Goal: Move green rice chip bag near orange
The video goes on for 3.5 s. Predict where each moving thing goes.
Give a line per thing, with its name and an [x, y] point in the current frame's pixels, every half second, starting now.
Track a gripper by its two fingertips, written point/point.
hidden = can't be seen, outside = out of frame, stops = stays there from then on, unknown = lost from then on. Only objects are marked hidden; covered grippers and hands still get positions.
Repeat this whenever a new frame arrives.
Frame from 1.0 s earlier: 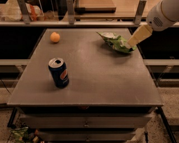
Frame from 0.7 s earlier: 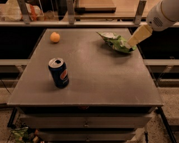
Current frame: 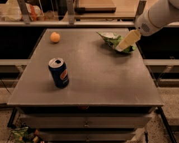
green rice chip bag: [117, 42] [117, 42] [117, 42] [117, 42] [115, 41] [109, 37] [92, 29] [80, 25]
robot gripper: [118, 50]/[120, 45] [114, 52]/[117, 44] [112, 53]/[117, 42] [115, 52]/[119, 41] [116, 50]/[119, 40] [112, 43]/[114, 36] [97, 35]/[101, 28] [86, 32]/[90, 25]

